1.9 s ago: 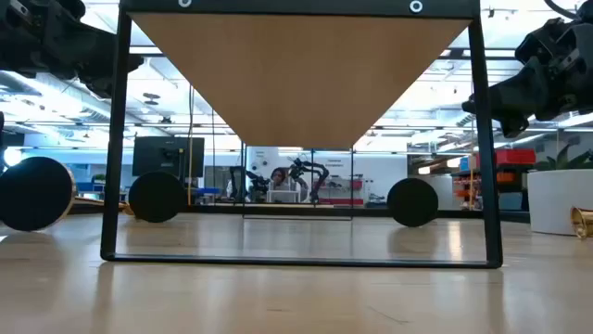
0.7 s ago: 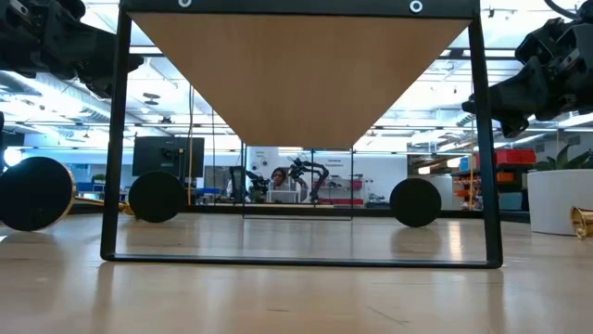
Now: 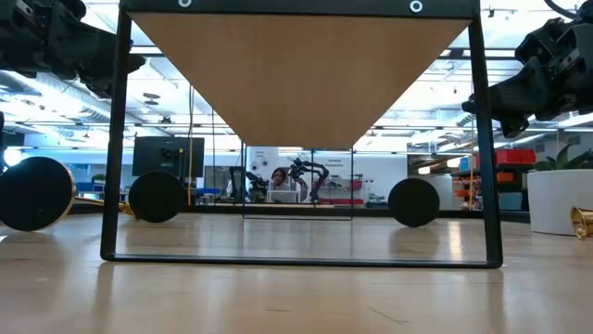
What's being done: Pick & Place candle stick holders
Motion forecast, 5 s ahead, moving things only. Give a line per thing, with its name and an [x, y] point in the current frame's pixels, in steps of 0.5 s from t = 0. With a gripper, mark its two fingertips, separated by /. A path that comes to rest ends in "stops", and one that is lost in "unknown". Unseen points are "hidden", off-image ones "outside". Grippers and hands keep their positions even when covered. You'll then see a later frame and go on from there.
robot's right gripper: [469, 96]/[466, 102] [463, 69]/[460, 77] [464, 54]/[468, 61] [433, 58]/[439, 64] [413, 111]/[418, 114] [422, 150]/[428, 151] [428, 182]/[434, 182] [422, 194]/[429, 194] [423, 200]/[440, 201] [418, 203]/[447, 204] [412, 202]/[441, 204]

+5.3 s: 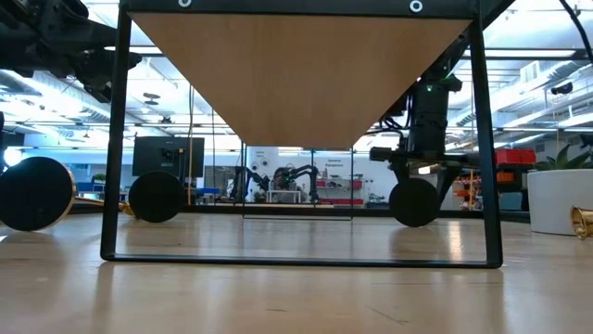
black candlestick holder: [414, 202] [414, 202] [413, 202] [424, 203] [435, 203] [424, 169] [412, 135] [406, 115] hidden hidden hidden
robot's right gripper: [413, 205]/[442, 207] [412, 210]/[439, 212] [420, 210]/[432, 211] [427, 211]/[428, 211] [430, 210]/[431, 210] [423, 180]/[423, 180] [410, 127]/[410, 127] [378, 81]/[378, 81] [356, 42]/[356, 42] [335, 20]/[335, 20] [325, 8]/[325, 8]

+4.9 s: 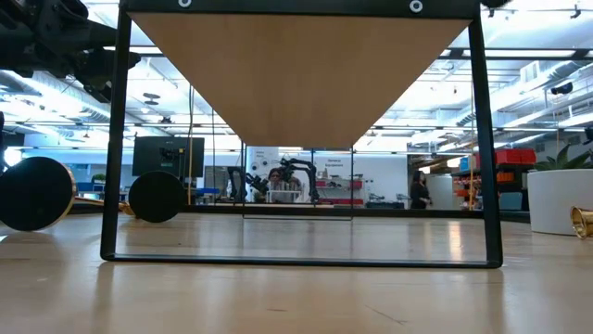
robot's right gripper: [320, 5]/[320, 5] [342, 26]/[342, 26] [336, 45]/[336, 45] [326, 71]/[326, 71] [326, 74]/[326, 75] [325, 74]/[327, 77] [325, 74]/[328, 79] [322, 71]/[330, 82] [321, 67]/[330, 82] [322, 64]/[332, 78] [344, 59]/[350, 76]

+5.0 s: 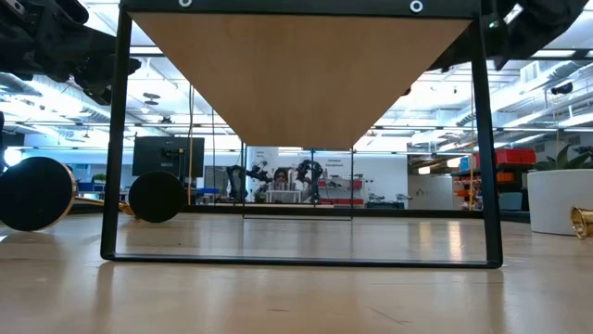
robot's right gripper: [344, 59]/[350, 76] [380, 55]/[383, 78] [429, 69]/[431, 100] [511, 53]/[518, 92] outside outside outside outside outside outside outside

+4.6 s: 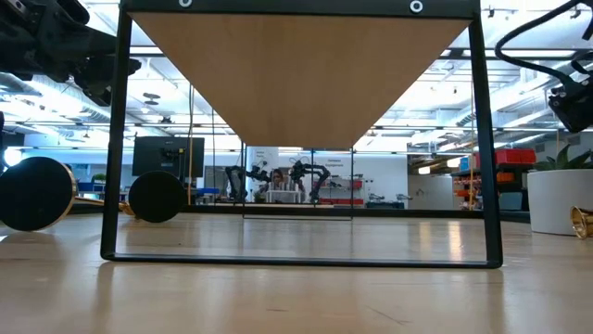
gold candlestick holder: [586, 223] [586, 223] [586, 223] [586, 223] [586, 223] [587, 223] [577, 208] [526, 132] [475, 56] hidden hidden
robot's left gripper: [142, 65]/[127, 48] [142, 65]/[127, 48] [142, 65]/[127, 48] [142, 65]/[127, 48] [142, 65]/[127, 48] [142, 65]/[127, 48] [142, 65]/[128, 47] [143, 64]/[130, 47] [144, 63]/[130, 45] [142, 19]/outside outside
robot's right gripper: outside outside outside outside outside outside outside [569, 124]/[569, 124] [430, 9]/[430, 10] outside outside

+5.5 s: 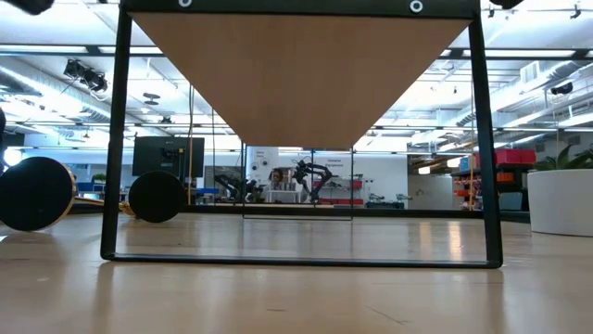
robot's left gripper: outside outside outside outside outside outside [301, 20]/[301, 19] [279, 61]/[279, 61] [255, 51]/[255, 51] [270, 74]/[270, 73] [274, 89]/[274, 89]

